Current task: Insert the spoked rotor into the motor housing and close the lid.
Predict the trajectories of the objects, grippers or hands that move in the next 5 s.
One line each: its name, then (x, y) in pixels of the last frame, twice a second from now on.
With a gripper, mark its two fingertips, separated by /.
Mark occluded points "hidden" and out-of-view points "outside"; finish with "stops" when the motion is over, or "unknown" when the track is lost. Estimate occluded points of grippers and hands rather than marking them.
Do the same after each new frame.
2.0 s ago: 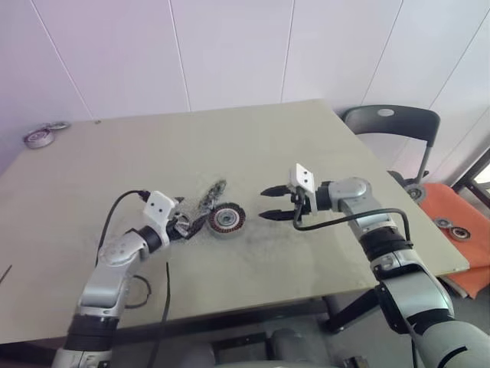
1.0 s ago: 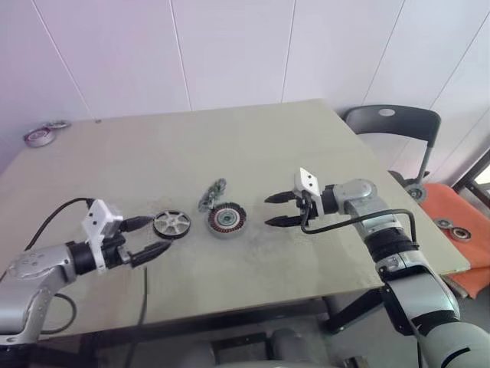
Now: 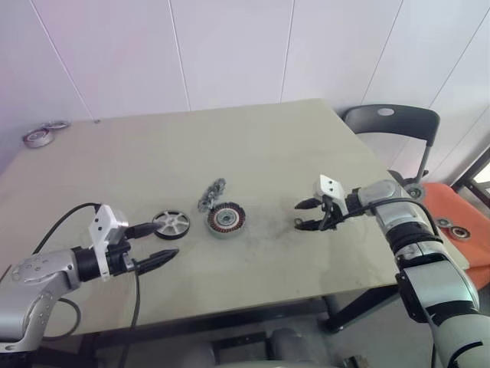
small metal ring: (298, 222) (296, 222) (292, 221) (285, 219) (286, 220) (286, 220) (286, 220) (287, 220) (287, 222) stops
right gripper: (294, 207)/(294, 227) (299, 211)/(297, 229) (296, 211)/(295, 227) (292, 214)/(292, 223) (281, 215)/(280, 224) (280, 217)/(280, 225) (279, 216)/(279, 226) (280, 215)/(279, 228) (282, 215)/(280, 228) (284, 217)/(283, 230) (287, 219)/(286, 232)

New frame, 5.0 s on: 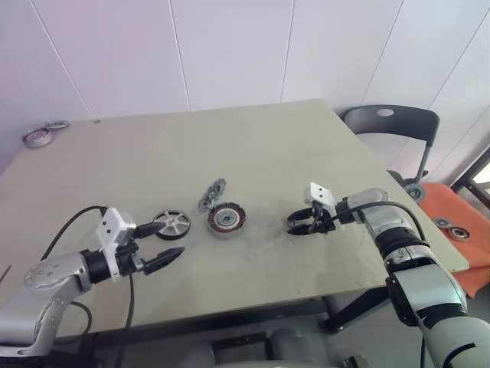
small metal ring: (291, 223) (281, 218) (268, 213) (235, 213) (219, 213) (218, 217) stops
right gripper: (287, 219)/(286, 232) (277, 214)/(277, 224) (264, 208)/(265, 217) (232, 207)/(233, 217) (216, 208)/(217, 218) (215, 213)/(216, 222) (218, 214)/(218, 223) (218, 214)/(218, 223) (218, 213)/(219, 222) (217, 209)/(218, 219) (218, 213)/(218, 222)

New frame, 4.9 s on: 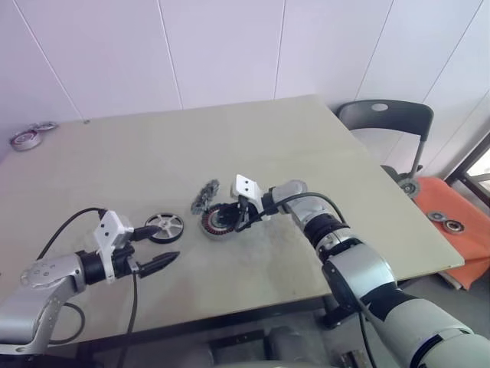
right gripper: (218, 213)/(218, 222) (218, 214)/(218, 222) (217, 214)/(217, 222) (218, 214)/(218, 222) (218, 209)/(220, 226) (218, 207)/(220, 229) (217, 210)/(218, 226) (215, 213)/(216, 222) (214, 213)/(215, 218) (214, 209)/(214, 214) (209, 205)/(210, 209)

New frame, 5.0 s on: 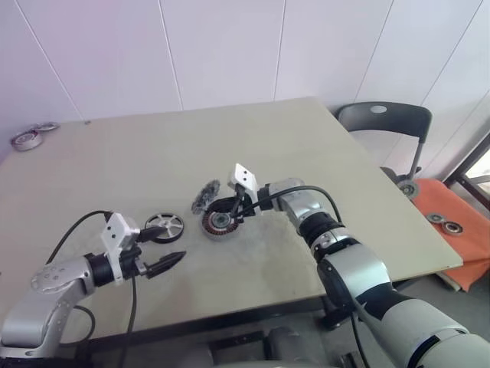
small metal ring: (220, 219) (220, 219) (220, 219) (220, 219) (219, 221) (211, 222) (212, 222) (210, 222) stops
motor housing with copper coils: (220, 222) (220, 222) (220, 222) (220, 223) (219, 224) (211, 225) (212, 225) (210, 224) stops
round grey lid with circuit board: (206, 196) (205, 196) (202, 196) (200, 195) (201, 195) (204, 189) (203, 191) (198, 191) (190, 190) (192, 189) (199, 186)
left gripper: (168, 228)/(187, 251) (167, 226)/(187, 249) (168, 225)/(187, 248) (168, 225)/(188, 248) (168, 224)/(188, 247) (168, 224)/(188, 247) (193, 222)/(213, 243) (204, 222)/(221, 245) (204, 233)/(219, 257) stops
right gripper: (209, 205)/(210, 209) (208, 199)/(209, 202) (192, 198)/(192, 202) (188, 198)/(189, 202) (189, 199)/(191, 204) (197, 192)/(198, 196) (194, 192)/(196, 197) (194, 193)/(195, 197) (194, 193)/(196, 198) (198, 193)/(199, 197) (204, 191)/(205, 195)

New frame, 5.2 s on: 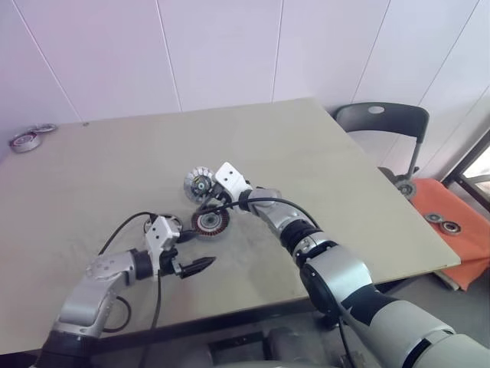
left gripper: (201, 232)/(216, 258) (201, 232)/(216, 258) (201, 232)/(216, 258) (201, 232)/(216, 257) (201, 232)/(217, 257) (186, 220)/(202, 245) (155, 215)/(173, 235) (124, 229)/(146, 236) (130, 240)/(148, 236) (142, 235)/(154, 233) (159, 228)/(164, 229)
right gripper: (207, 191)/(207, 195) (207, 190)/(208, 194) (208, 189)/(209, 192) (208, 189)/(209, 193) (208, 190)/(209, 194) (218, 197)/(219, 200) (224, 204)/(225, 207) (221, 209)/(222, 213) (221, 211)/(221, 215) (223, 211)/(224, 214) (227, 211)/(227, 214)

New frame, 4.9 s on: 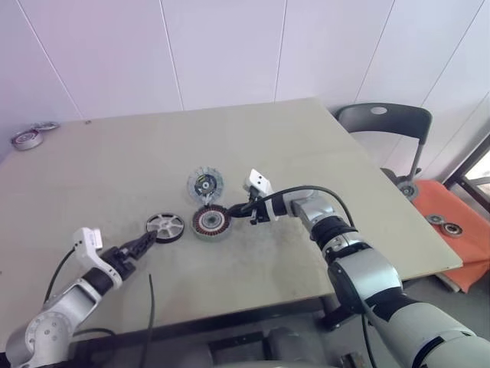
spoked rotor: (165, 228) (165, 227) (165, 228) (166, 228) (166, 228) (166, 228) (168, 228) (169, 226) (170, 222) (156, 220) (168, 225)
left gripper: (152, 231)/(158, 232) (165, 226)/(170, 228) (172, 224)/(177, 226) (168, 226)/(172, 228) (163, 225)/(167, 228) (161, 226)/(165, 228) (163, 226)/(166, 228) (167, 226)/(170, 228) (168, 223)/(172, 225) (158, 206)/(163, 210) (168, 203)/(172, 205)
right gripper: (225, 211)/(226, 214) (227, 210)/(227, 214) (227, 210)/(227, 213) (227, 209)/(227, 212) (227, 209)/(227, 212) (225, 209)/(226, 212) (221, 195)/(222, 198) (238, 198)/(239, 201) (245, 202)/(246, 205) (247, 205)/(248, 209) (248, 205)/(249, 209)

